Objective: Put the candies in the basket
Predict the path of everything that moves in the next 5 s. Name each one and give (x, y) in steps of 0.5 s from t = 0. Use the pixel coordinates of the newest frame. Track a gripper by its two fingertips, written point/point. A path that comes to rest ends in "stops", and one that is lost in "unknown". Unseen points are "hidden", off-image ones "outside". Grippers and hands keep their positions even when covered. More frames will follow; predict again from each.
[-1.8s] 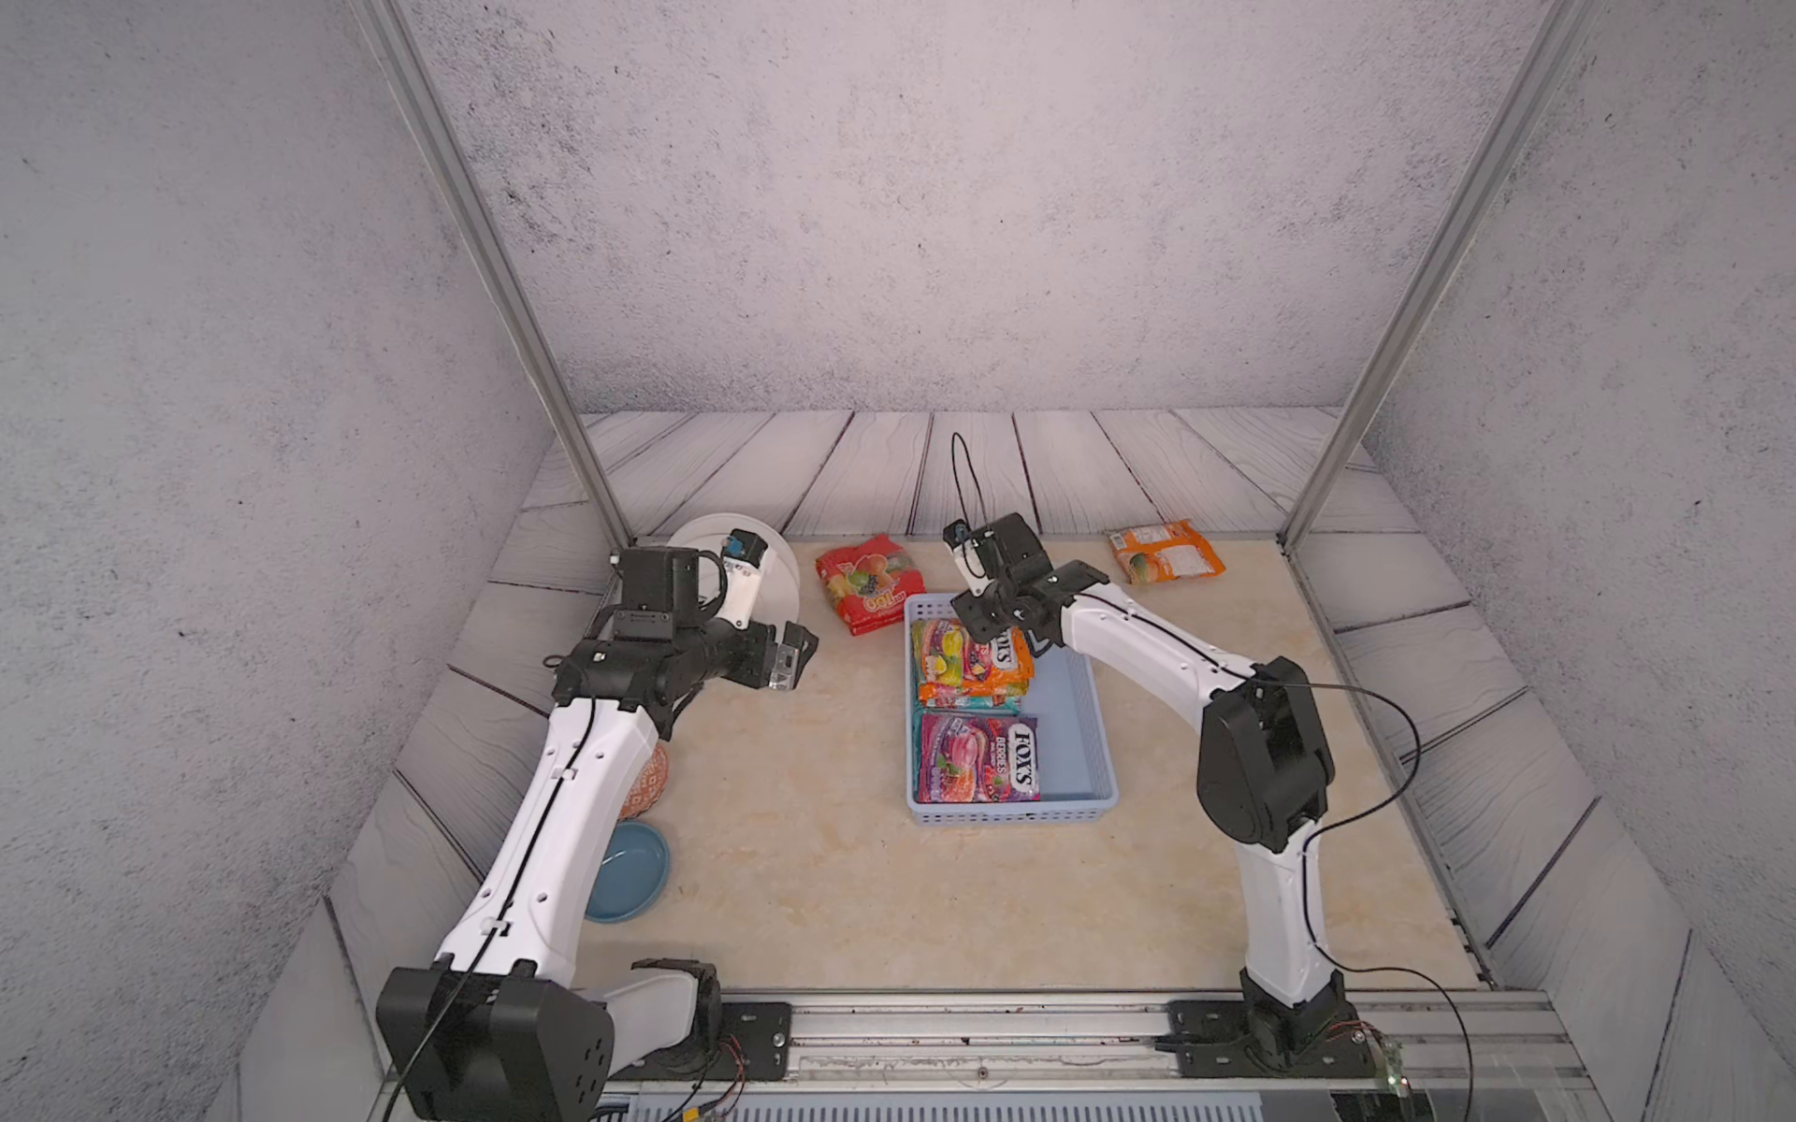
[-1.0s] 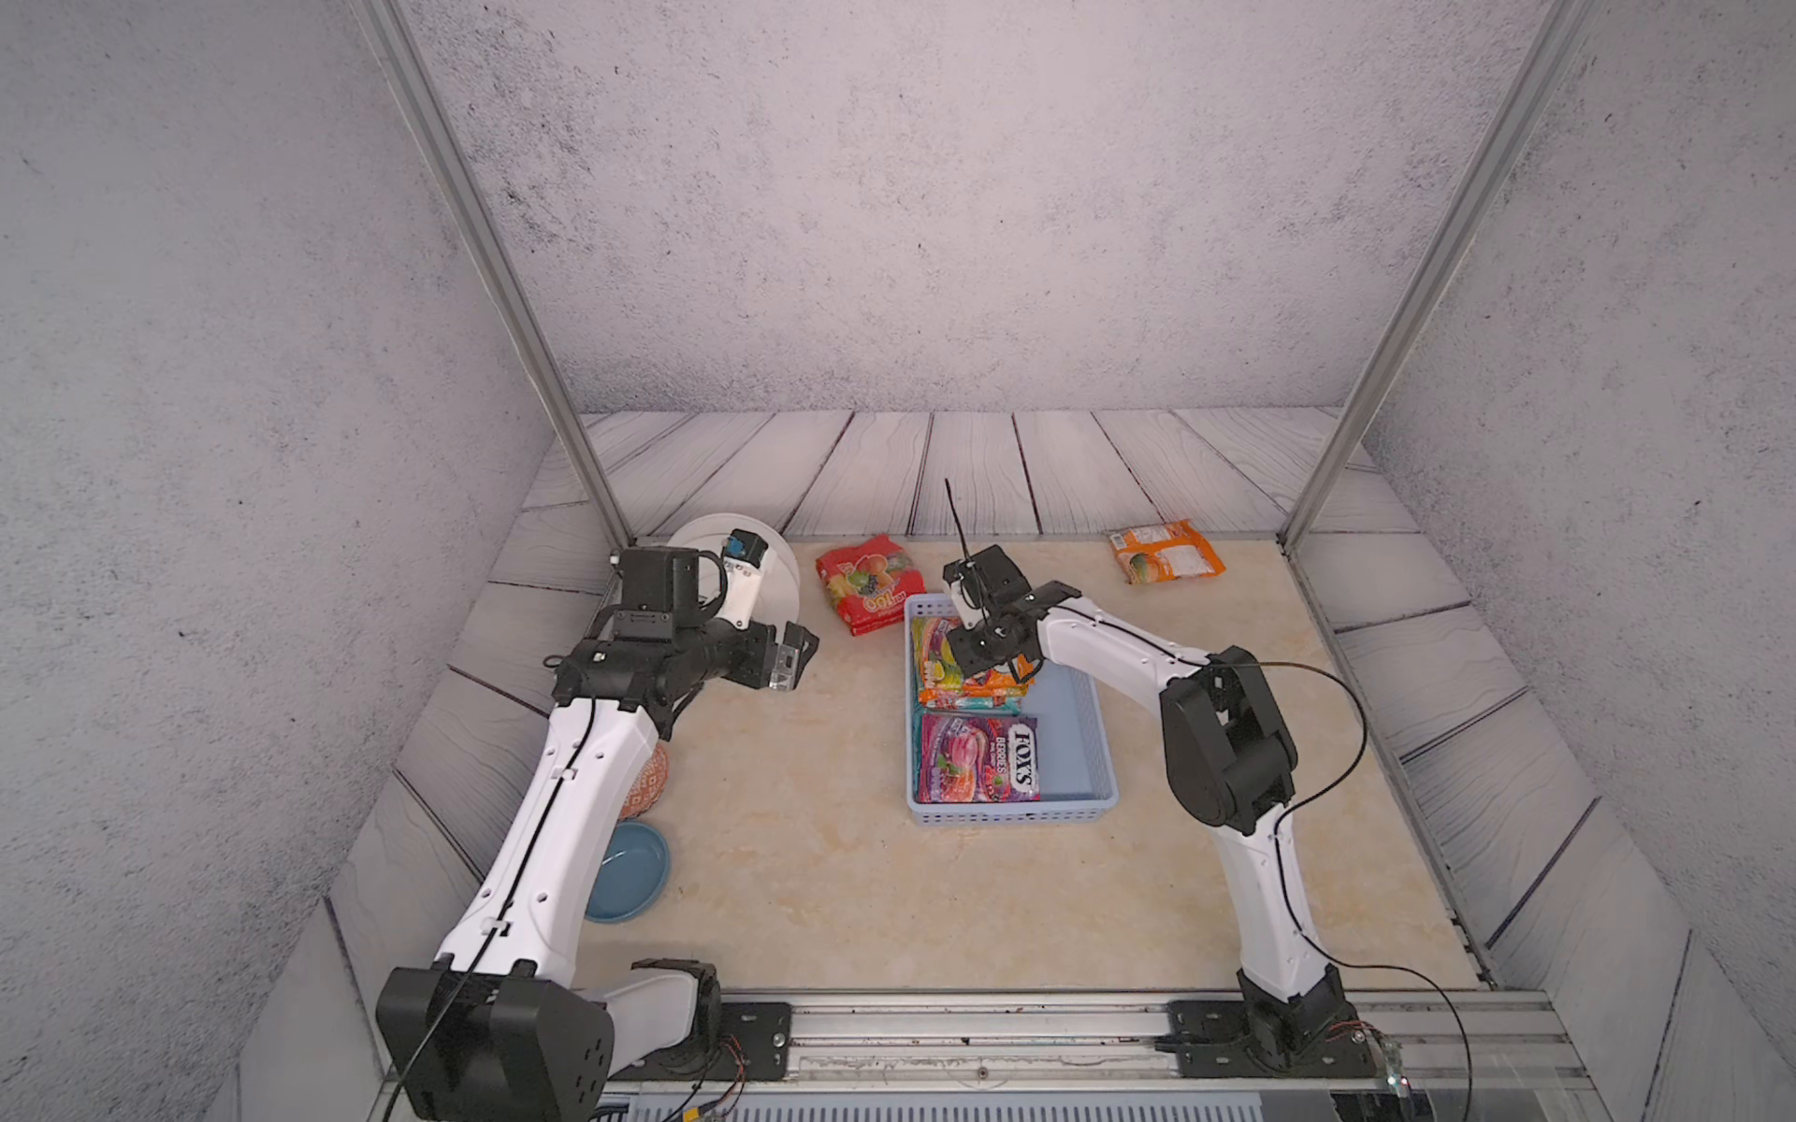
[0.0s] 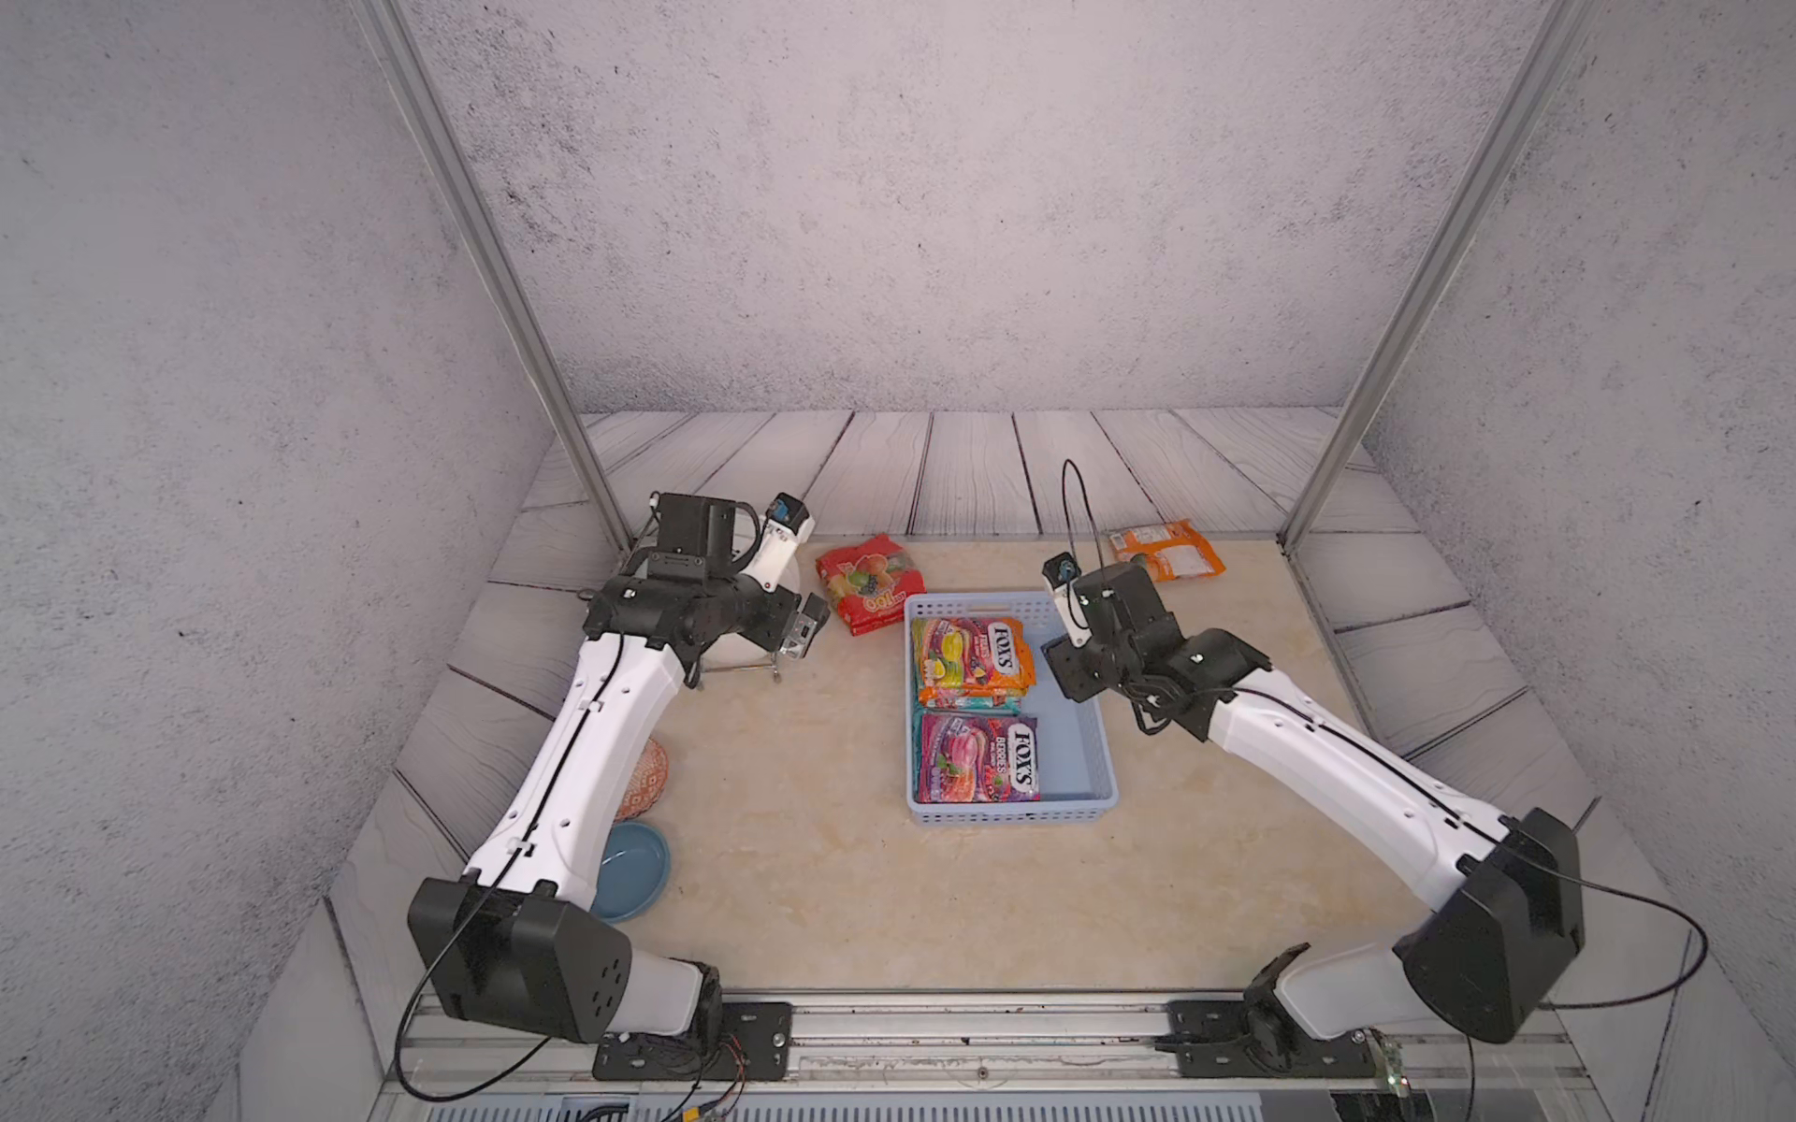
red candy bag: (870, 583) (870, 583) (870, 583) (870, 583) (870, 583) (872, 574) (877, 556) (878, 544) (885, 502) (934, 564) (943, 583)
robot's left gripper: (760, 580)/(825, 616) (776, 558)/(829, 606) (807, 548)/(844, 605) (834, 564)/(856, 621) (849, 579)/(857, 636) (865, 593)/(867, 619) (869, 558)/(870, 560) (858, 524)/(860, 525) (860, 480)/(862, 481) (917, 545)/(918, 545) (928, 564)/(930, 564)
robot's right gripper: (1052, 653)/(1095, 629) (1120, 705)/(1175, 676) (1135, 737)/(1211, 699) (1137, 723)/(1215, 686) (1138, 722)/(1216, 685) (1141, 721)/(1220, 685) (1143, 719)/(1223, 685) (1142, 721)/(1221, 686) (1142, 721)/(1221, 686) (1142, 722)/(1220, 687) (1111, 693)/(1183, 663)

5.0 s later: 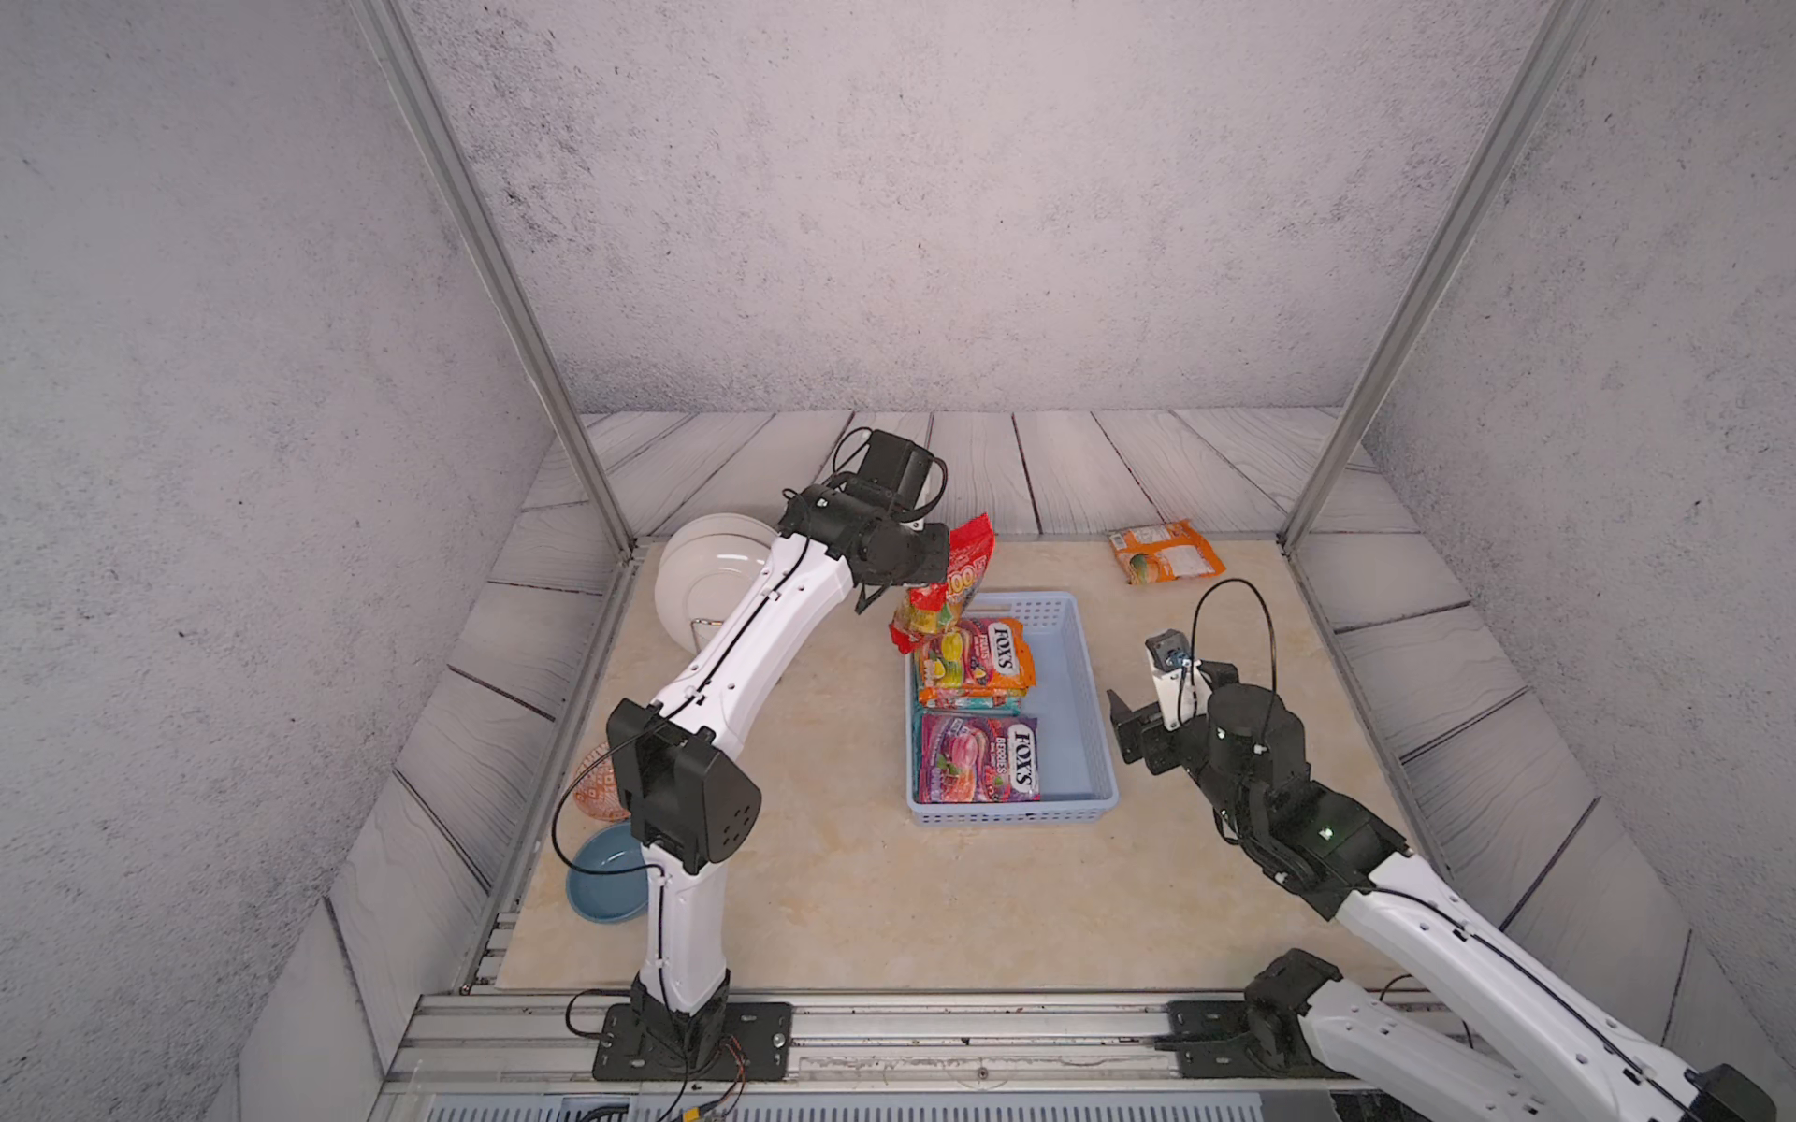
red candy bag: (943, 583) (943, 586) (951, 595) (951, 609) (957, 637) (971, 631) (985, 637) stops
robot's left gripper: (928, 564)/(930, 564) (929, 566)/(931, 565) (940, 573)/(942, 573) (952, 591)/(954, 591) (960, 593)/(1001, 590) (947, 549)/(999, 554) (790, 559)/(851, 560) (736, 593)/(812, 597) (712, 598)/(787, 599) stops
robot's right gripper: (1112, 693)/(1183, 663) (1039, 601)/(1075, 598) (980, 576)/(1004, 579) (968, 582)/(991, 586) (982, 600)/(1005, 604) (1014, 626)/(1039, 627) (1045, 628)/(1071, 625) (1055, 609)/(1084, 607) (1020, 600)/(1046, 603) (992, 614)/(1012, 618) (997, 613)/(1025, 616)

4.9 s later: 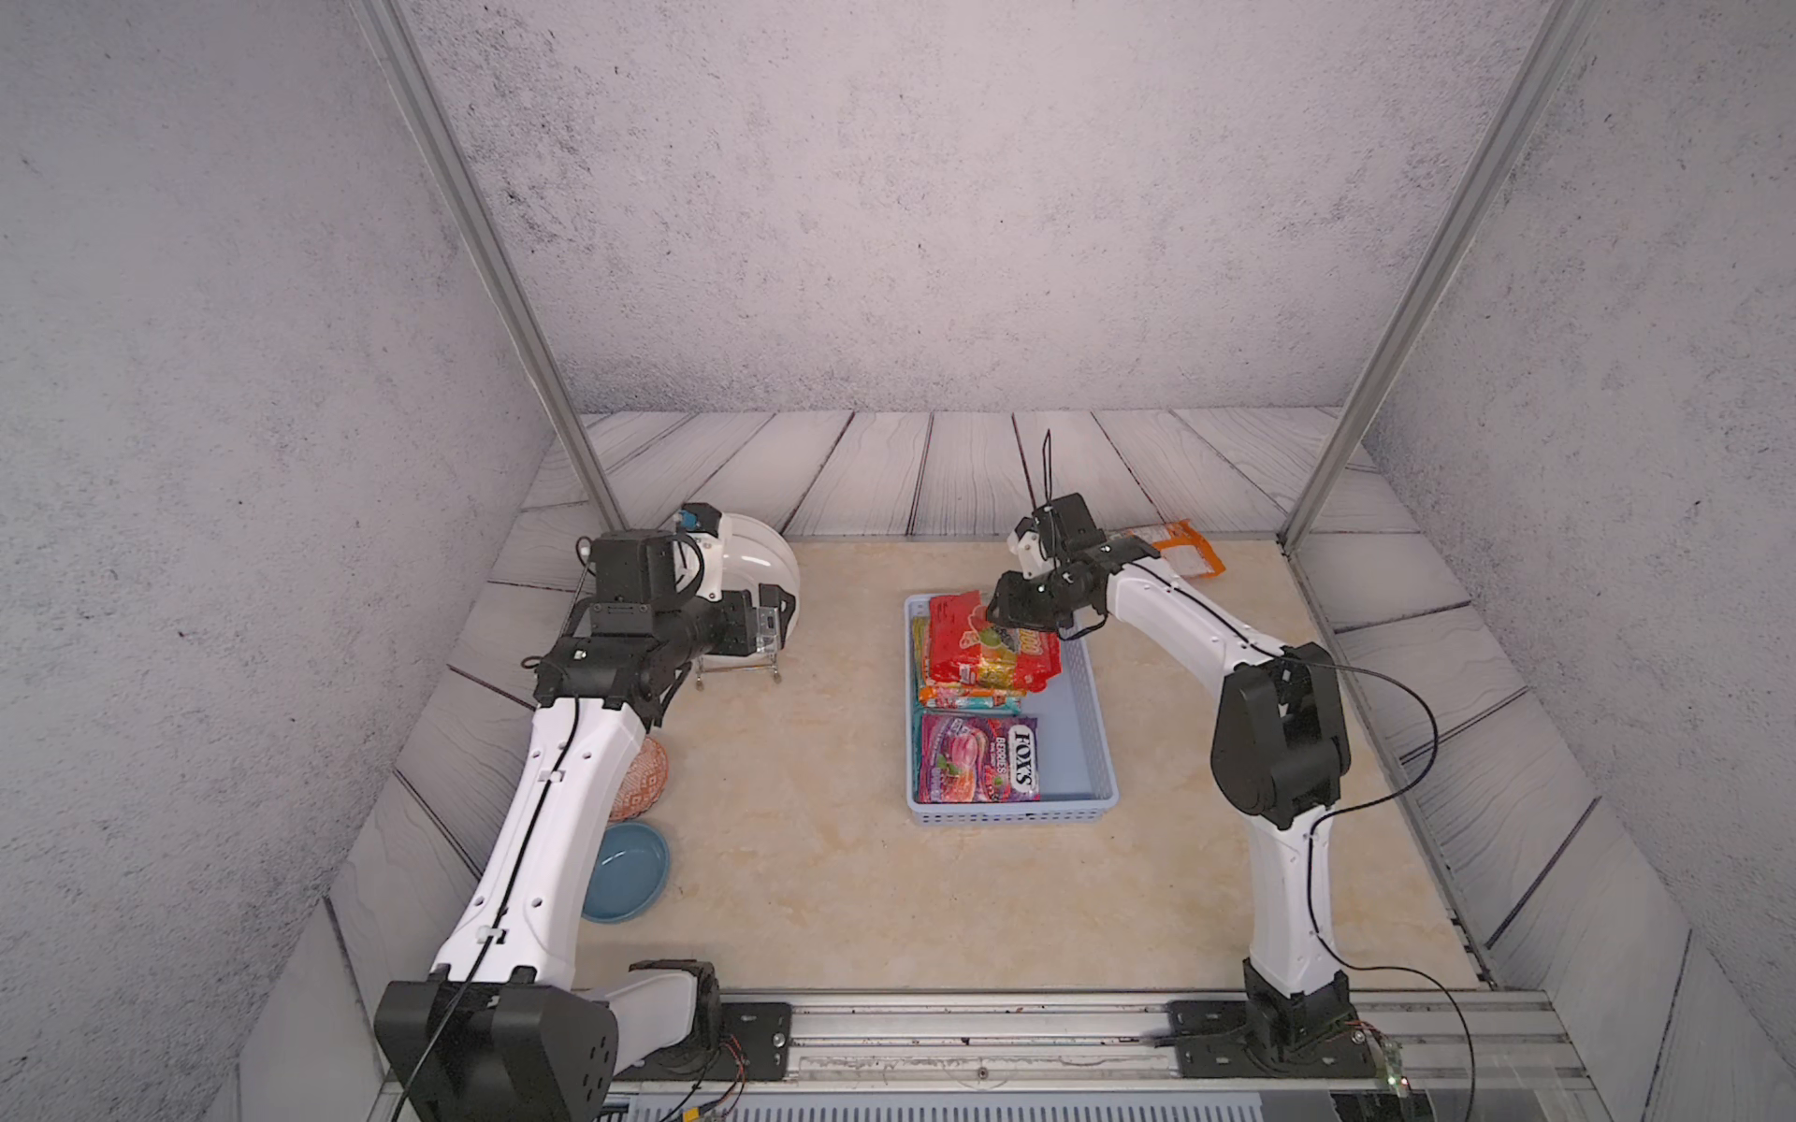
robot's left gripper: (718, 599)/(791, 601) (720, 601)/(792, 603) (724, 602)/(795, 603) (732, 601)/(801, 601) (732, 601)/(801, 600) (728, 600)/(798, 601) (727, 605)/(798, 607) (720, 616)/(788, 613) (696, 623)/(763, 612) (688, 622)/(754, 610) (686, 614)/(753, 601)
robot's right gripper: (986, 616)/(1008, 619) (1024, 639)/(1065, 646) (1015, 637)/(1045, 646) (1003, 629)/(1024, 635) (1014, 621)/(1040, 623) (1086, 566)/(1125, 561) (1096, 554)/(1144, 540) (1110, 566)/(1152, 551) (1125, 571)/(1155, 559) (1134, 571)/(1141, 569) (1150, 578)/(1150, 578)

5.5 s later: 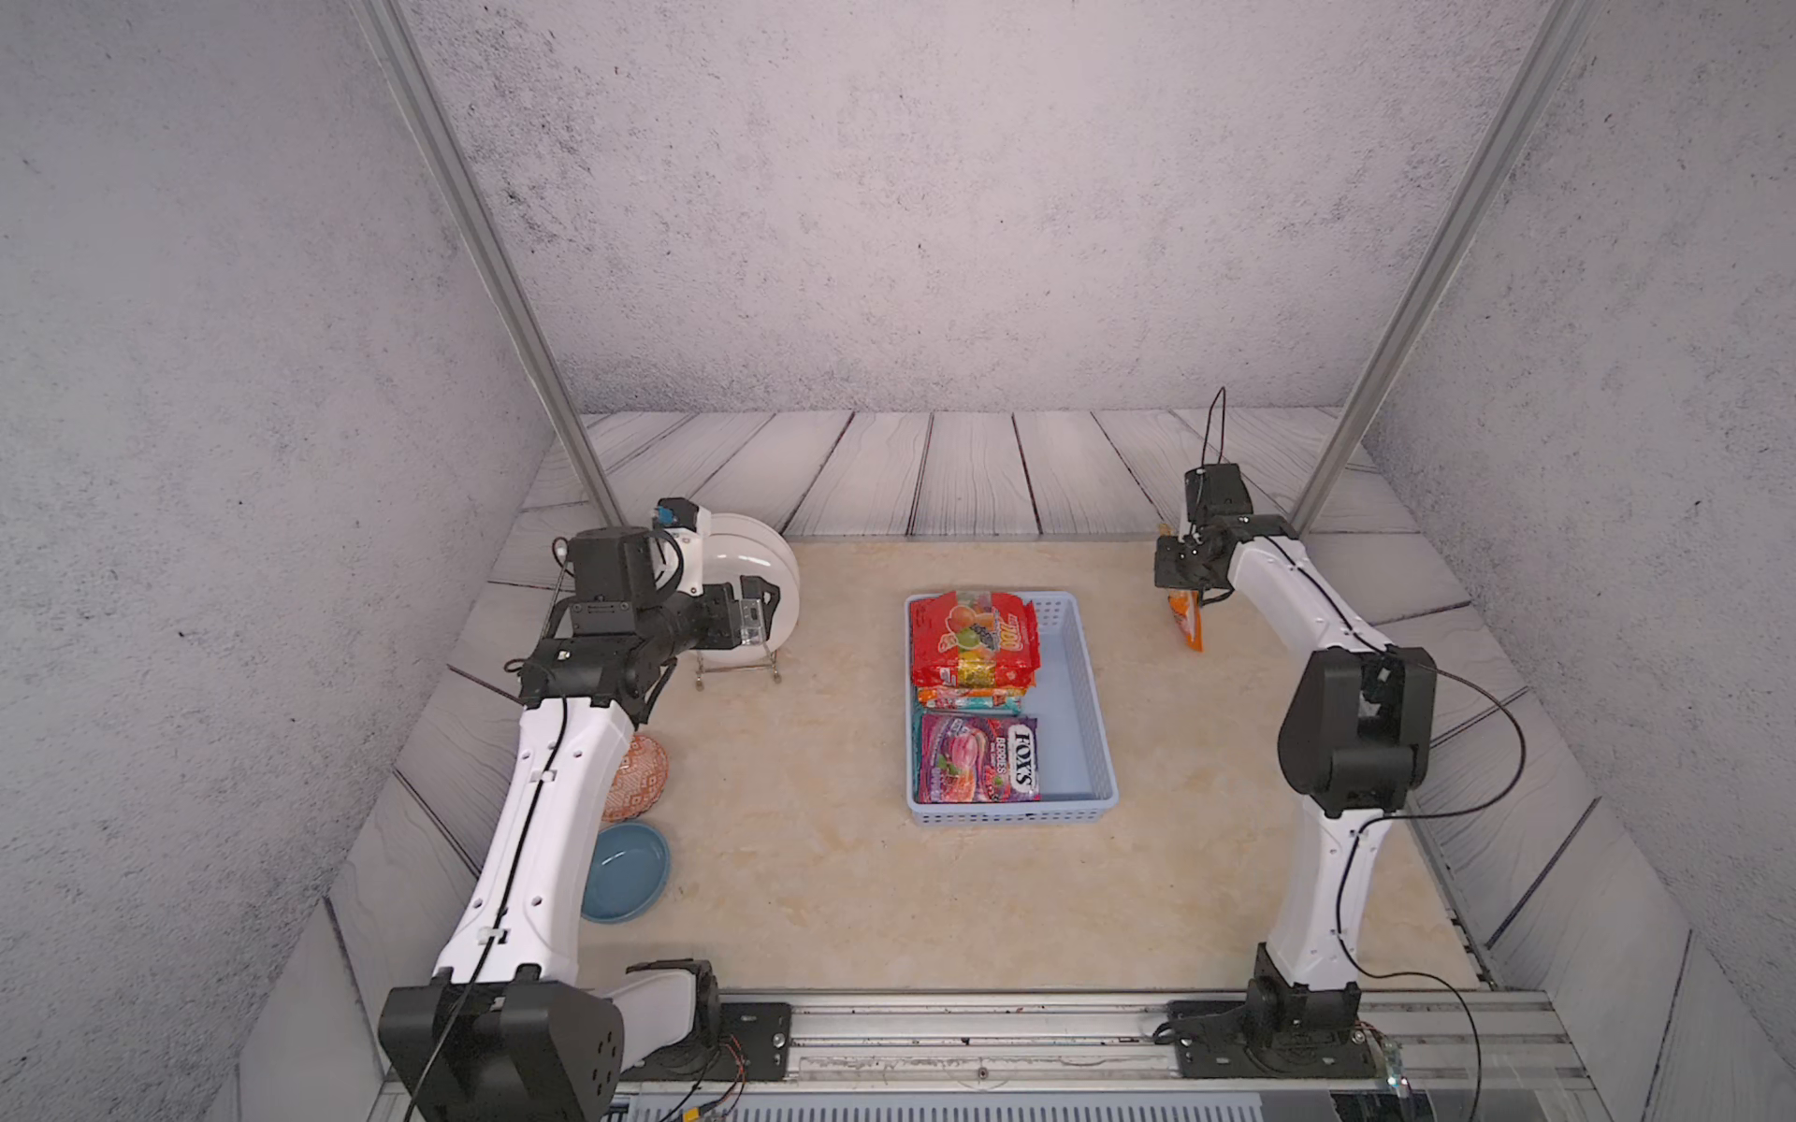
orange and white candy bag: (1184, 586) (1167, 598) (1142, 635) (1080, 679) (1052, 703) (1026, 721) (1011, 717) (1005, 707) (1005, 716) (995, 729) (983, 742)
robot's left gripper: (703, 594)/(775, 592) (727, 599)/(800, 607) (732, 603)/(803, 612) stops
robot's right gripper: (1180, 571)/(1180, 571) (1184, 586)/(1185, 587) (1158, 623)/(1159, 624) (1091, 668)/(1091, 668) (1053, 695)/(1054, 695) (1026, 708)/(1027, 708) (966, 717)/(983, 718) (1000, 709)/(1038, 708) (1024, 704)/(1061, 715) (1028, 724)/(1029, 724) (1026, 741)/(1026, 741)

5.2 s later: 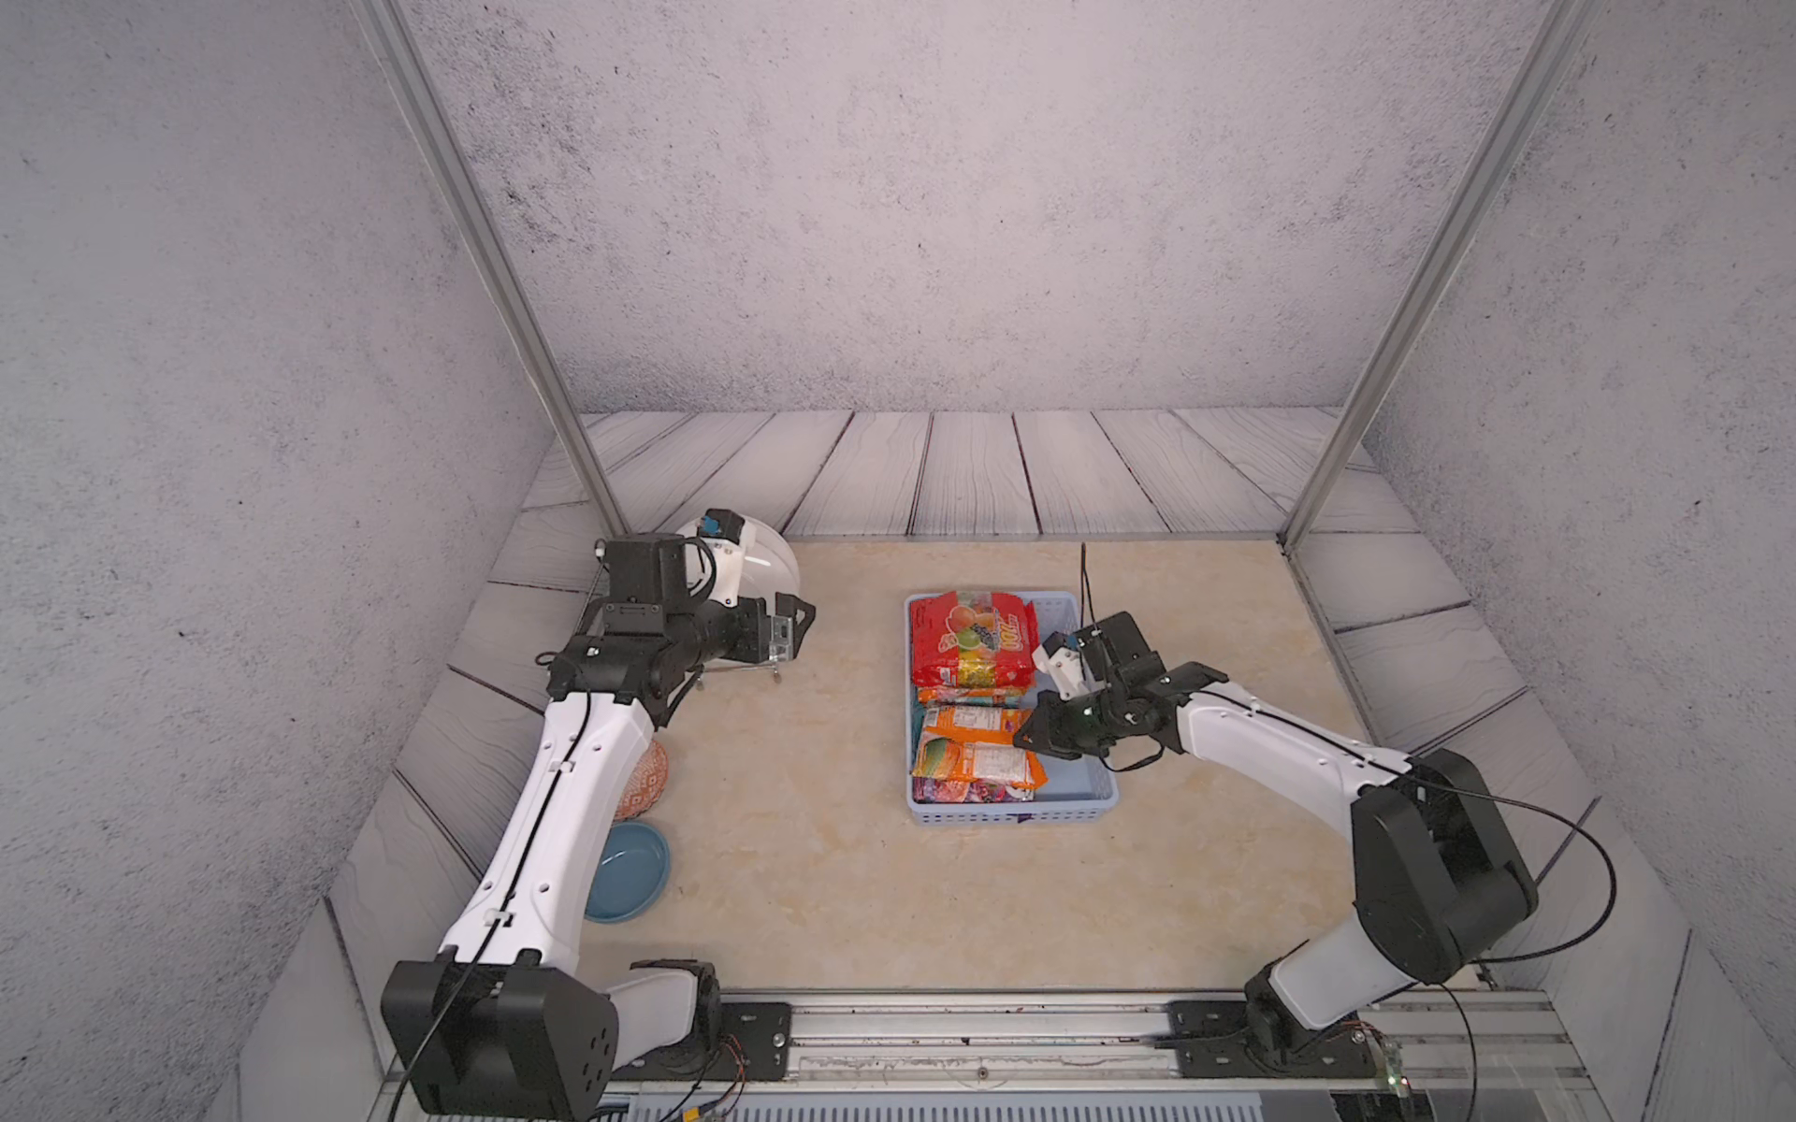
robot's left gripper: (744, 603)/(812, 611) (742, 603)/(810, 610) (741, 603)/(809, 610) (739, 605)/(807, 611) (701, 609)/(776, 615) (698, 644)/(770, 651) (710, 654)/(779, 661) (704, 648)/(774, 649) (704, 663)/(773, 664) (706, 677)/(774, 681) (684, 693)/(753, 687)
robot's right gripper: (1015, 743)/(1015, 743) (1018, 745)/(1018, 745) (1015, 742)/(1015, 742) (1008, 738)/(1035, 734) (1048, 684)/(1116, 660) (1085, 662)/(1160, 632) (1149, 636)/(1229, 628) (1173, 666)/(1250, 667) (1177, 686)/(1252, 690) (1191, 686)/(1266, 697) (1188, 675)/(1262, 687)

